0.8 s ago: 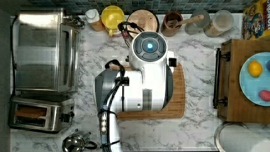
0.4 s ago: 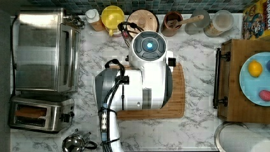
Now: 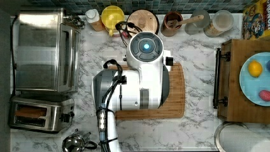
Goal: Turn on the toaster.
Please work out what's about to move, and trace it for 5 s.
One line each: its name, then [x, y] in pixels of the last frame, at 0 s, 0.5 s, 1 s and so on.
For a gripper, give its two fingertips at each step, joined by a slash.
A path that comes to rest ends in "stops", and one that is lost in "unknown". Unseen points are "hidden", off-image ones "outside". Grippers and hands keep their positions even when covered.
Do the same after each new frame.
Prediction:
gripper: [139, 70]/[137, 67] [120, 72]/[117, 69] [99, 81]/[96, 79] [84, 90]/[80, 89] [70, 100]/[65, 99] [69, 108]/[65, 108] [69, 115]/[65, 115] [63, 122]/[59, 121] [62, 121]/[58, 120] [64, 115]/[60, 115] [68, 114]/[65, 113]

